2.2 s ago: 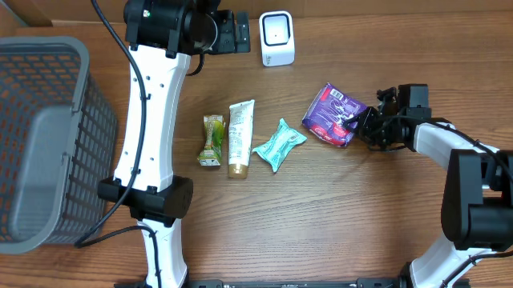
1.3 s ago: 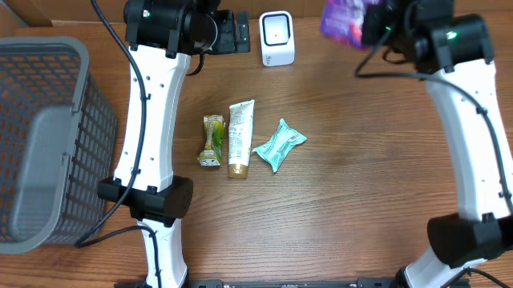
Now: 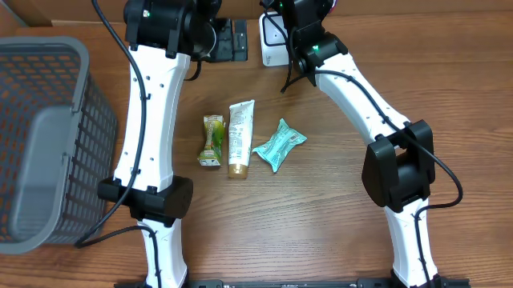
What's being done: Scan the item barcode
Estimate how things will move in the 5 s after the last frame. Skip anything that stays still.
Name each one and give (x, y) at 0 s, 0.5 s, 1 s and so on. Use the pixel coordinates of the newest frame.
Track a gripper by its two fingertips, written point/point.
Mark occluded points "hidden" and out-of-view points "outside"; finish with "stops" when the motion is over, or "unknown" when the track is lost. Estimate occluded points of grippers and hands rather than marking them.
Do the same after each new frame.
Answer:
purple packet: (309, 1) (303, 2) (297, 3) (288, 11) (290, 7) (300, 5) (308, 9) (324, 11) (372, 60) (419, 109) (438, 129)
robot's left gripper: (195, 52)/(242, 48) (166, 46)/(219, 56) (139, 43)/(196, 55) stops
robot's right gripper: outside outside (302, 3)/(302, 3) (295, 15)/(295, 15) outside (308, 6)/(309, 6) (311, 10)/(311, 10) outside (362, 90)/(362, 90) (444, 134)/(444, 135) (413, 108)/(429, 126)

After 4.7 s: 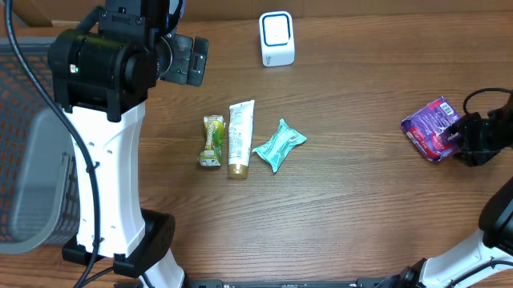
teal wipes packet: (279, 145) (279, 145) (282, 146) (296, 151) (328, 137) (329, 136) (327, 137) (324, 128) (320, 117) (315, 83) (315, 60)
robot's right gripper: (441, 135)/(453, 154) (336, 101)/(357, 112) (259, 128)/(266, 132) (285, 157)/(298, 161) (338, 130)/(354, 141) (339, 117)/(360, 117) (335, 127)/(350, 124) (322, 137)/(328, 136) (329, 133)/(329, 134) (336, 65)/(337, 65) (330, 53)/(330, 53)

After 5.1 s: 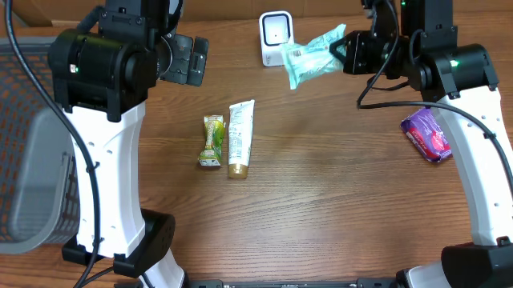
purple packet: (438, 129) (438, 129) (438, 129) (438, 129) (438, 129) (438, 129) (438, 129) (438, 129) (439, 129) (444, 133) (449, 136)
teal wipes packet: (315, 57) (313, 14) hidden (292, 5) (282, 9) (273, 12) (260, 24) hidden (352, 86) (386, 102) (420, 118)
robot's right gripper: (333, 49)/(334, 49) outside outside outside (284, 12)/(284, 12) (283, 5)/(283, 5) (253, 35)/(253, 35) (298, 40)/(298, 40) (388, 73)/(388, 73) (446, 118)/(446, 118) (426, 112)/(437, 122)

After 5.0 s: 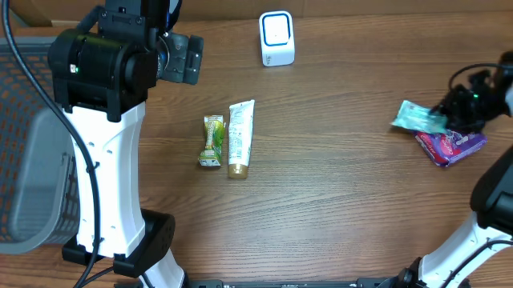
teal wipes packet: (420, 118) (406, 112) (391, 106) (386, 104) stops
white tube with gold cap: (240, 138) (240, 138) (240, 138) (240, 138) (240, 138) (249, 134) (263, 128) (277, 121) (289, 130) (301, 132) (294, 134)
robot's left gripper: (127, 41)/(185, 54) (59, 55)/(127, 53) (32, 69)/(91, 53) (43, 67)/(99, 52) stops
robot's right gripper: (426, 112)/(437, 122) (363, 89)/(391, 101) (272, 90)/(301, 91) (251, 112)/(277, 116) (239, 117)/(259, 121) (230, 128)/(247, 131) (237, 129)/(238, 129) (281, 108)/(282, 108) (291, 114)/(303, 120) (314, 138)/(328, 143) (300, 164)/(315, 166)

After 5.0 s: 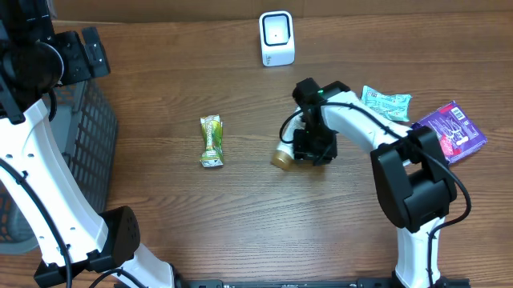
white tube with gold cap: (294, 134) (296, 126) (296, 126) (295, 126) (294, 126) (298, 126) (299, 99) (298, 54) (298, 4) (301, 4) (298, 19)
robot's right gripper: (300, 164)/(315, 166) (265, 125)/(279, 127) (311, 110)/(324, 111) (307, 124)/(316, 121) (296, 133)/(304, 130) (294, 139)/(294, 139) (309, 106)/(309, 106) (312, 76)/(312, 76) (306, 20)/(306, 20) (311, 18)/(311, 18) (304, 30)/(304, 30)

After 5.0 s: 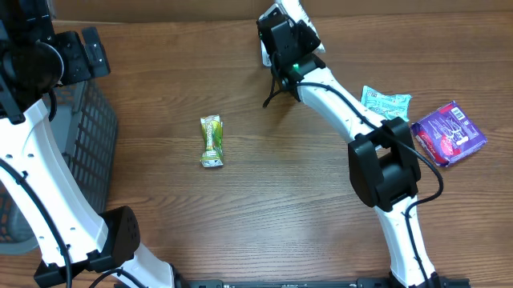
purple packet: (449, 134) (449, 134) (449, 134) (449, 134) (449, 134) (458, 144) (467, 152) stops
white tube with gold cap: (298, 19) (298, 27) (297, 32) (267, 54) (357, 79) (432, 108) (433, 122) stops
green snack pouch: (212, 141) (212, 141) (212, 141) (212, 141) (212, 141) (212, 141) (212, 141) (212, 141) (212, 141) (225, 138) (243, 134)
robot's right gripper: (304, 30)/(304, 30) (307, 37)/(307, 37) (305, 43)/(305, 43) (282, 65)/(282, 65) (373, 85)/(373, 85) (428, 100)/(432, 104) (389, 81)/(406, 92) (242, 112)/(262, 111) (211, 146)/(229, 143) (212, 150)/(219, 149) (260, 141)/(263, 141)

